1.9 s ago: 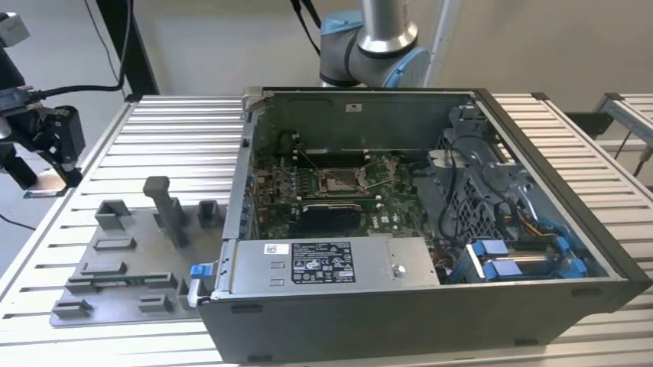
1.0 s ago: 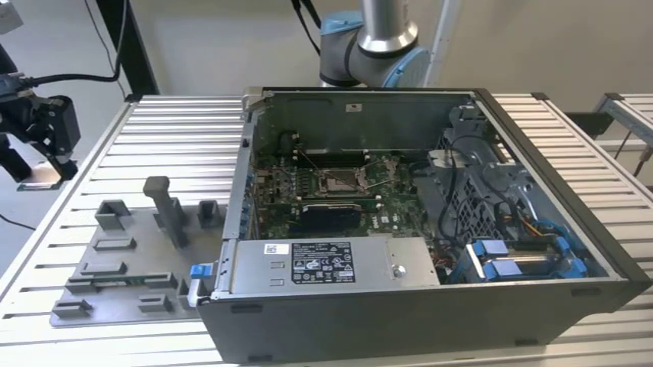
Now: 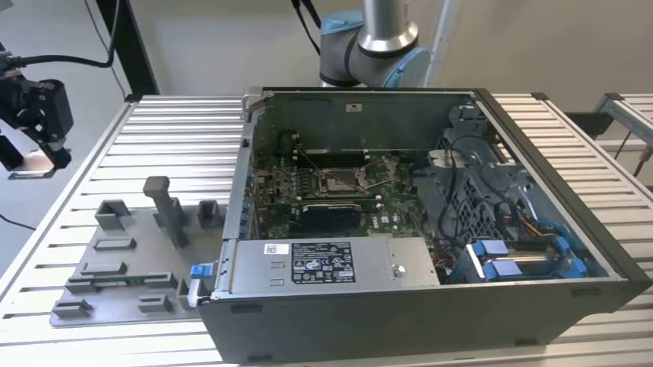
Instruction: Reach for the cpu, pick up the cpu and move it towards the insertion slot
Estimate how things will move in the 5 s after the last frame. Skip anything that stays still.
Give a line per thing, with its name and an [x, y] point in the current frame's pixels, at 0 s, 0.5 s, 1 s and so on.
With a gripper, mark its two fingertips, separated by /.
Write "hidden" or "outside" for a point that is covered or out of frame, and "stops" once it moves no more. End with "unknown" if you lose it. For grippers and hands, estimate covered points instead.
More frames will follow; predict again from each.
square metal CPU: [35, 164] [29, 156] [24, 148] [18, 140] [18, 140] [25, 139] [37, 139] [55, 138] [73, 137] [91, 137] [110, 136]
gripper: [41, 162]/[41, 162] [35, 153]/[35, 153] [32, 148]/[32, 148] [25, 138]/[25, 138] [24, 137]/[24, 137] [28, 137]/[28, 137] [44, 137]/[44, 137] [61, 137]/[61, 137] [80, 138]/[80, 138] [99, 138]/[99, 138] [120, 138]/[120, 138]

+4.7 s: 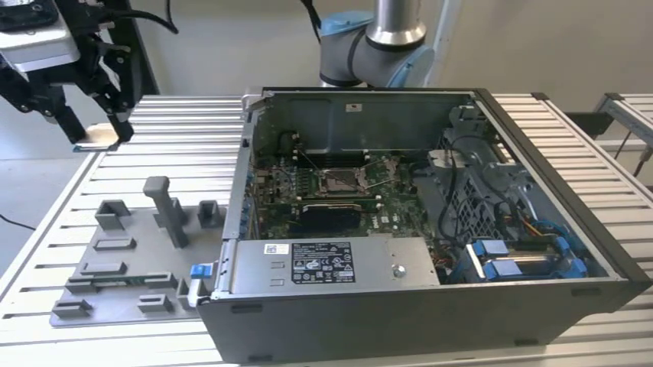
square metal CPU: [98, 137] [119, 136] [140, 136] [160, 135] [180, 135] [199, 134] [219, 134] [240, 133] [260, 133] [280, 132] [296, 131]
gripper: [107, 138]/[107, 138] [128, 138]/[128, 138] [149, 139]/[149, 139] [167, 139]/[167, 139] [186, 139]/[186, 139] [206, 139]/[206, 139] [226, 140]/[226, 140] [245, 140]/[245, 140] [265, 140]/[265, 140] [284, 141]/[284, 141] [303, 141]/[303, 141]

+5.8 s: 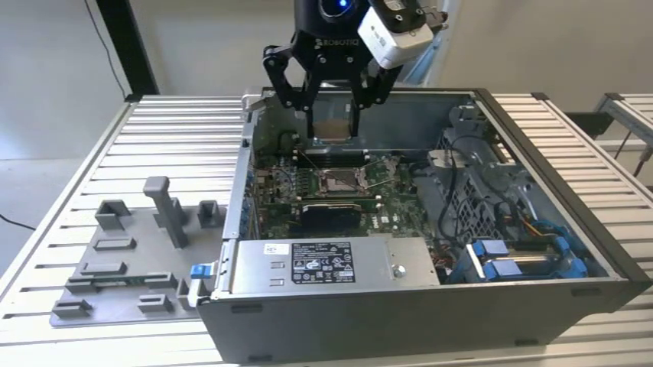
square metal CPU: [332, 131] [351, 130] [362, 129] [367, 128] [366, 125] [364, 119] [362, 114] [360, 110] [358, 108] [357, 105] [355, 101]
gripper: [333, 141]/[333, 141] [351, 141]/[351, 141] [365, 141]/[365, 141] [366, 141]/[366, 141] [365, 138]/[365, 138] [363, 131]/[363, 131] [361, 124]/[361, 124] [360, 120]/[360, 120] [359, 118]/[359, 118] [358, 116]/[358, 116] [356, 110]/[356, 110]

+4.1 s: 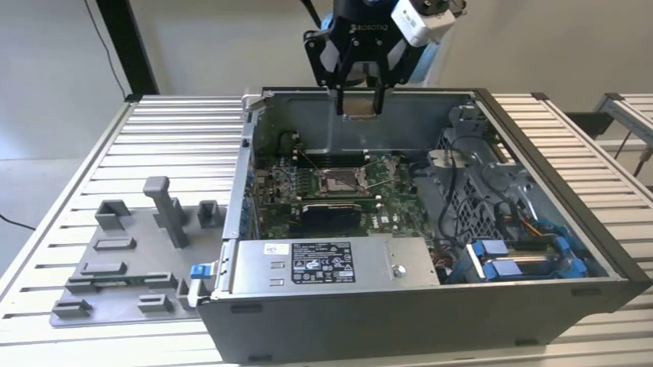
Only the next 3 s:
square metal CPU: [358, 108] [356, 104] [355, 100] [353, 96] [351, 93] [350, 89] [349, 86]
gripper: [359, 118]/[359, 118] [357, 115]/[357, 115] [356, 109]/[356, 109] [354, 105]/[354, 105] [352, 101]/[352, 101] [351, 96]/[351, 96] [349, 91]/[349, 91]

